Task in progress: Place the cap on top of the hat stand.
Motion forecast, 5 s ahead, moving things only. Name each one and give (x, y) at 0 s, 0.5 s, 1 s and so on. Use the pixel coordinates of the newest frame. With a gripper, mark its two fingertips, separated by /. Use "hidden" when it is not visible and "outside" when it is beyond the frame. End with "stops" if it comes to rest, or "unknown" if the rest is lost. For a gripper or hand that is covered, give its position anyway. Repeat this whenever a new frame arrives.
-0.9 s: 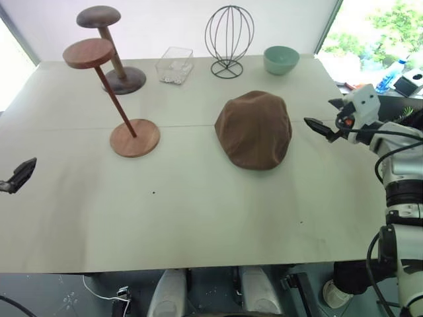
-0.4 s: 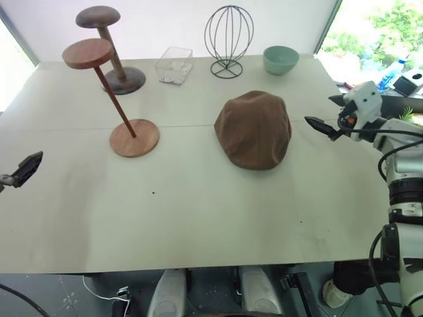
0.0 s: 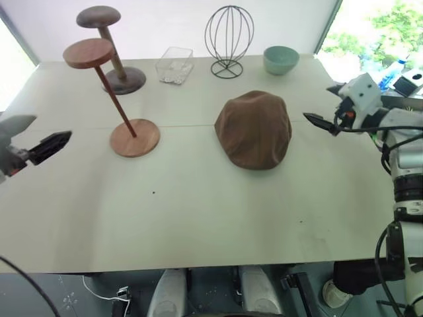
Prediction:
brown flat cap: (252, 130) (252, 130) (252, 130) (252, 130) (252, 129) (221, 104) (144, 47) (56, 2) (52, 32) (58, 45) (64, 58)
left gripper: (37, 117)/(72, 131) (135, 131)/(143, 168) (153, 122)/(159, 158) (158, 123)/(164, 158) (160, 122)/(167, 156) (134, 113)/(138, 146) (67, 96)/(61, 129) outside outside outside outside
right gripper: (326, 89)/(303, 113) (286, 108)/(270, 141) (276, 141)/(262, 170) (262, 139)/(255, 164) (255, 144)/(253, 156) (227, 117)/(228, 122) (156, 53)/(157, 58) (83, 1)/(84, 7) (68, 32)/(71, 38) (76, 42)/(77, 56) (84, 53)/(83, 73)

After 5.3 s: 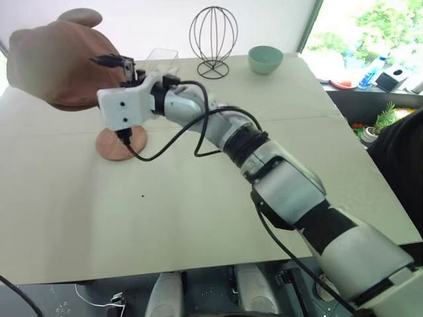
brown flat cap: (68, 66) (72, 66) (77, 66) (79, 65) (79, 63) (78, 58) (72, 40) (69, 32) (77, 58) (78, 70) (81, 69)
left gripper: outside (35, 74)/(52, 112) (66, 78)/(92, 121) (94, 76)/(110, 117) (95, 70)/(105, 94) (80, 62)/(84, 68) (65, 34)/(66, 40) (47, 26)/(50, 34) (66, 60)/(68, 73) (40, 76)/(70, 109) (9, 69)/(58, 115)
right gripper: (89, 59)/(87, 83) (135, 71)/(137, 114) (206, 63)/(204, 100) (240, 57)/(235, 85) (244, 54)/(238, 82) (243, 49)/(238, 75) (241, 52)/(236, 78) (244, 57)/(238, 82) (253, 56)/(247, 81) (256, 52)/(249, 77) (249, 53)/(244, 77)

